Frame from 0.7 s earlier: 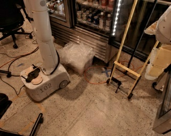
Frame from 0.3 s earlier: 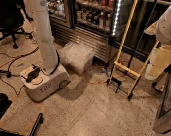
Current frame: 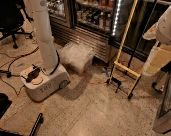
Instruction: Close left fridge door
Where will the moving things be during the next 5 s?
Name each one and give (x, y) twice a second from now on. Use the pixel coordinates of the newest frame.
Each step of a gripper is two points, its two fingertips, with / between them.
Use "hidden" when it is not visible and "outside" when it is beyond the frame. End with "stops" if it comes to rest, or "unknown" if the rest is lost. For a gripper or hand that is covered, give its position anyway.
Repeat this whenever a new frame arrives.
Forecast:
steel-framed glass fridge door: (165, 112) (165, 112) (165, 112) (165, 112) (165, 112) (165, 112) (165, 112) (165, 112) (165, 112) (160, 90) (156, 69)
robot gripper: (143, 37)/(144, 74) (141, 48)/(142, 63) (140, 52)/(141, 58) (140, 53)/(142, 57) (141, 49)/(142, 52) (138, 48)/(139, 51) (135, 55)/(136, 58) (135, 62)/(136, 64) (139, 60)/(141, 62) (141, 59)/(142, 61) (142, 58)/(143, 60)

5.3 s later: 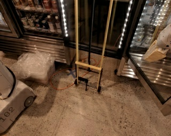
steel-framed glass fridge door: (153, 54) (152, 63) (153, 67) (151, 65) (139, 54) (139, 55) (140, 55) (141, 56) (142, 56) (142, 55) (141, 53)

